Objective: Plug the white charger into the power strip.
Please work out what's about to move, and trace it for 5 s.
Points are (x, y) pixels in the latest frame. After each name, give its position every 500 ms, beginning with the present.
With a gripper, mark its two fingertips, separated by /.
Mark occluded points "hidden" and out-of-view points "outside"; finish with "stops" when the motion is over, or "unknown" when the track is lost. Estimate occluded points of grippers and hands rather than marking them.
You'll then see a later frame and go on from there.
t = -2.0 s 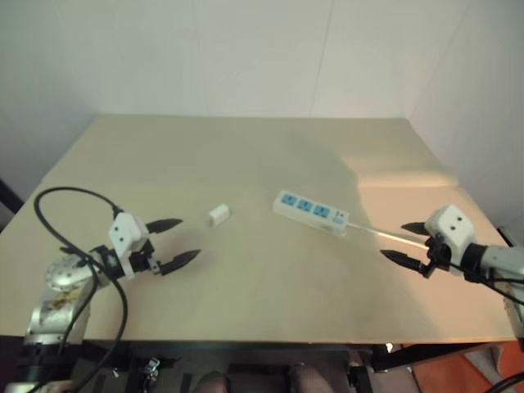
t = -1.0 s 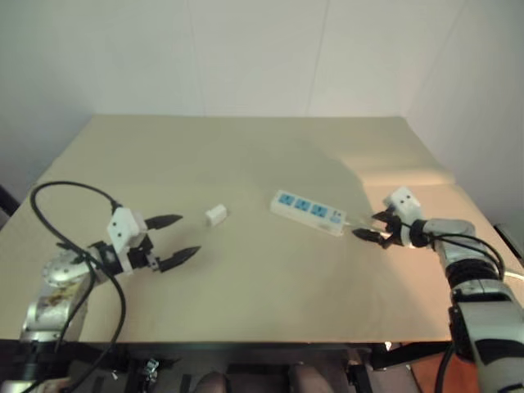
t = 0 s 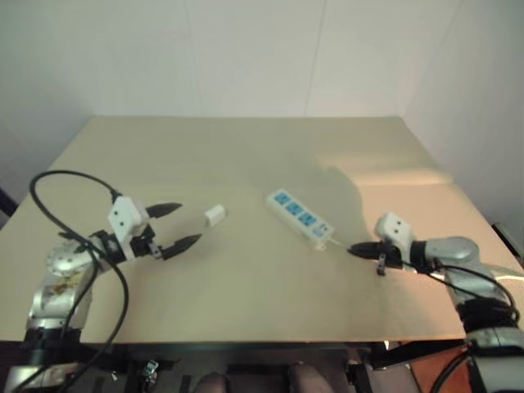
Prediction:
white power strip with blue sockets: (300, 219) (303, 223) (307, 227) (308, 228) (308, 226) (306, 227) (296, 246) (291, 255) stops
left gripper: (183, 205)/(202, 234) (184, 207)/(203, 236) (186, 208)/(204, 238) (189, 209)/(207, 238) (190, 211)/(208, 240) (190, 205)/(210, 233) (197, 168)/(223, 191) (199, 199)/(224, 218) (205, 204)/(232, 221) (207, 205)/(231, 220) (218, 204)/(229, 213)
right gripper: (349, 247)/(346, 251) (353, 235)/(342, 245) (356, 223)/(338, 239) (343, 226)/(325, 246) (340, 230)/(321, 247) (337, 231)/(319, 248) (331, 241)/(318, 266) (325, 248)/(316, 276) (323, 248)/(314, 275) stops

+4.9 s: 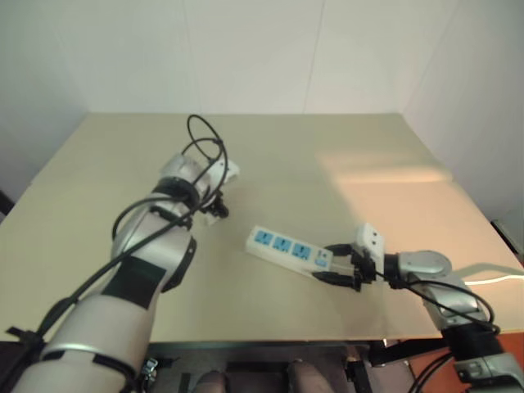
white power strip with blue sockets: (289, 252) (290, 252) (279, 255) (259, 260) (251, 263) (245, 266) (243, 265) stops
white charger: (214, 214) (228, 203) (242, 203) (242, 220) (254, 243) (262, 252) (264, 257) (263, 258) (255, 258) stops
left gripper: (215, 207)/(227, 216) (230, 193)/(238, 200) (245, 189)/(250, 199) (245, 204)/(246, 216) (259, 229)/(259, 242) (267, 239)/(267, 251) (269, 244)/(269, 255) (269, 245)/(269, 257) (258, 245)/(257, 258) stops
right gripper: (323, 247)/(311, 274) (324, 248)/(312, 274) (314, 249)/(302, 278) (292, 248)/(285, 279) (283, 250)/(279, 281) (278, 251)/(274, 283) (278, 251)/(273, 283) stops

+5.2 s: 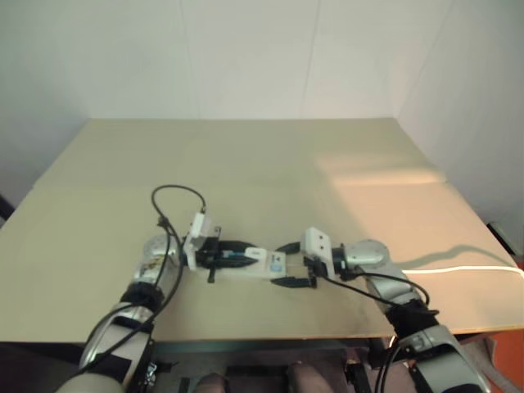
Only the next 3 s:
left gripper: (258, 247)/(259, 261) (260, 243)/(258, 269) (250, 235)/(246, 270) (212, 214)/(211, 252) (169, 234)/(169, 272) (169, 234)/(170, 269) (172, 233)/(173, 269)
right gripper: (274, 250)/(270, 281) (272, 250)/(268, 280) (272, 249)/(268, 280) (290, 246)/(287, 280) (367, 237)/(366, 274) (382, 242)/(380, 279) (382, 242)/(379, 279)

